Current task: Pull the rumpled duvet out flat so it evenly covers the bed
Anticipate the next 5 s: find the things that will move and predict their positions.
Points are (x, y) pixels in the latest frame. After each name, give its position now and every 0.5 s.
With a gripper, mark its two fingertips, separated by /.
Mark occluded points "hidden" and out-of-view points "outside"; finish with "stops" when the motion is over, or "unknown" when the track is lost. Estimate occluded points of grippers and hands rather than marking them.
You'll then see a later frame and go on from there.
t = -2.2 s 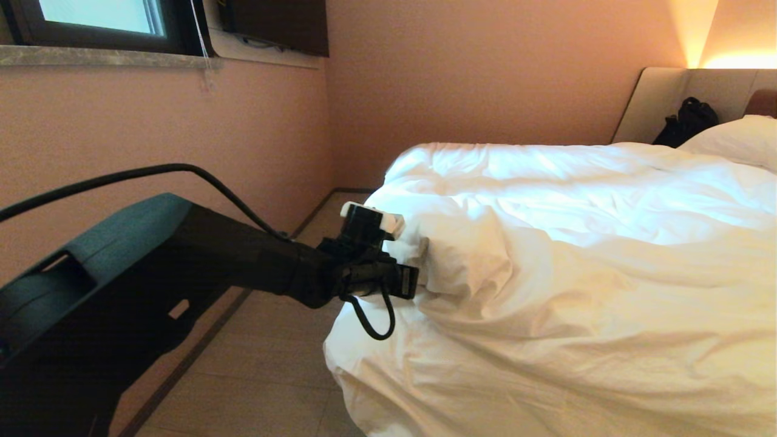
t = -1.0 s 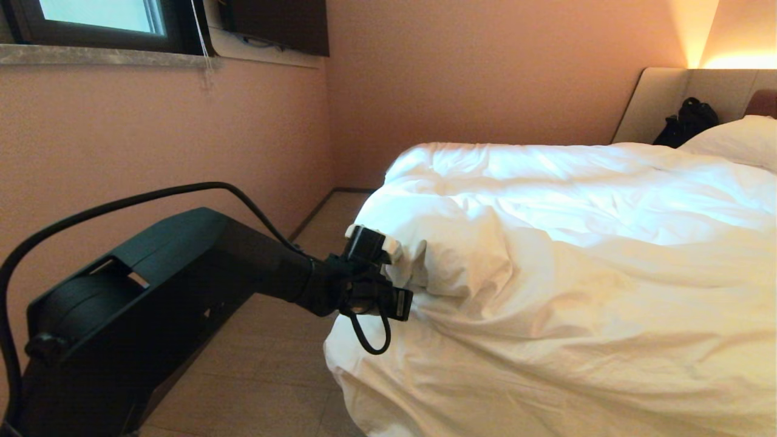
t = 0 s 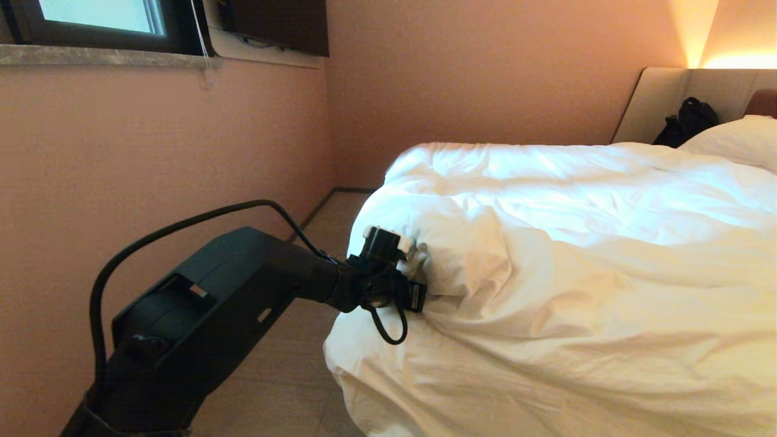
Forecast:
robot's left gripper: (408, 289)/(410, 290) (409, 289)/(410, 289) (410, 292)/(411, 293) (408, 293)/(415, 295) (403, 285)/(428, 294) (402, 280)/(433, 293) (409, 280)/(428, 288) (421, 268)/(423, 268) (423, 250)/(424, 251) (396, 255)/(398, 256) (347, 228)/(349, 229)

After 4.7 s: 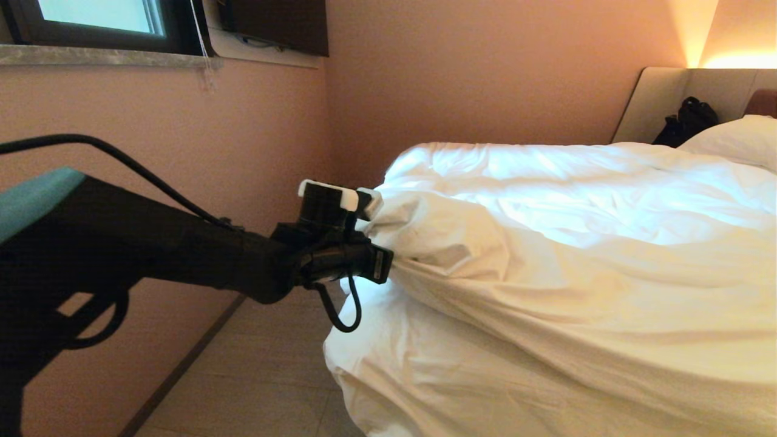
robot's left gripper: (375, 246)/(377, 247) (330, 215)/(333, 215) (335, 239)/(337, 240) (361, 276)/(363, 277) (345, 271)/(378, 288) (329, 258)/(381, 286) (261, 285)/(306, 297) (218, 401)/(219, 402) (236, 422)/(237, 423) (258, 407)/(260, 407) (262, 402)/(263, 403)

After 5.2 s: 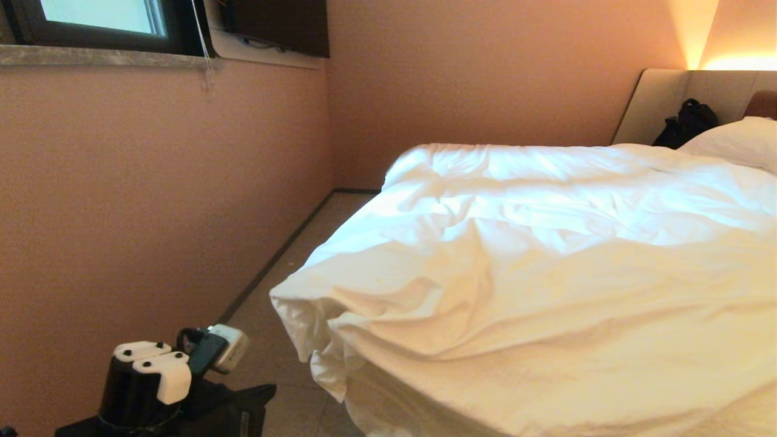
robot's left gripper: (263, 389)/(264, 389) (271, 369)/(272, 370) (274, 352)/(275, 352) (277, 347)/(278, 347) (278, 347)/(280, 348) (272, 353)/(287, 357) (262, 353)/(303, 364) (259, 356)/(308, 369) (263, 351)/(316, 364) stops

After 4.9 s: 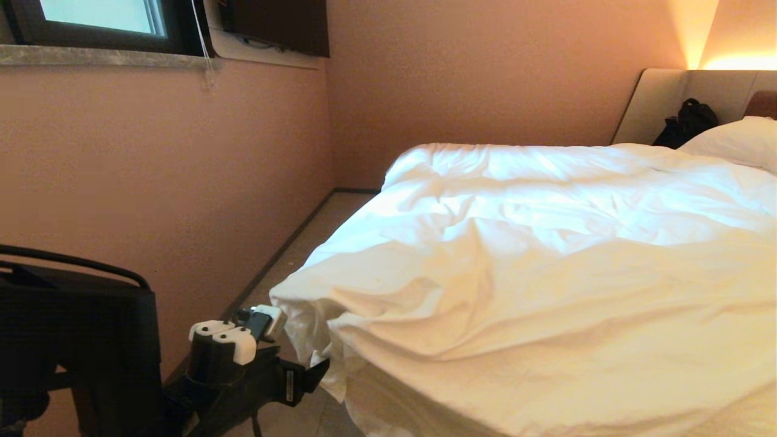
robot's left gripper: (269, 350)/(321, 361) (265, 345)/(318, 354) (267, 344)/(319, 353) (269, 341)/(321, 350) (271, 341)/(323, 349) (276, 335)/(327, 343) (278, 333)/(328, 341) (277, 332)/(327, 340) (288, 333)/(315, 337) (300, 335)/(302, 335) (300, 334)/(301, 335)

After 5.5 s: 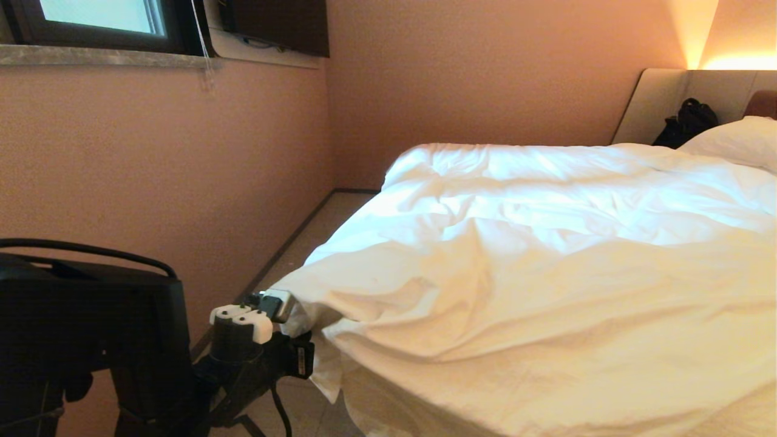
white duvet: (560, 293) (558, 293) (555, 294) (551, 295) (547, 296) (544, 296) (538, 299) (533, 301) (529, 303) stops
robot's left gripper: (299, 333)/(301, 333) (293, 336)/(295, 336) (273, 338)/(275, 338) (252, 340)/(255, 340) (240, 338)/(242, 338) (226, 332)/(228, 332) (203, 328)/(206, 328) (177, 352)/(180, 352) (179, 356)/(181, 356) (173, 344)/(175, 343) (145, 327)/(148, 326)

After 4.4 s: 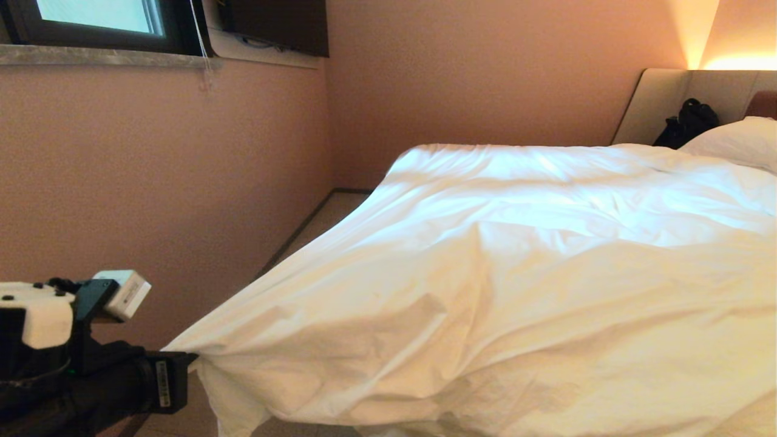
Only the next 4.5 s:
robot's left gripper: (177, 351)/(179, 351) (147, 328)/(150, 328) (132, 327)/(135, 327) (127, 329)/(130, 328) (122, 334)/(133, 331) (111, 343)/(165, 331) (108, 331)/(177, 316) (179, 288)/(206, 283) (237, 229)/(239, 229) (276, 233)/(277, 233)

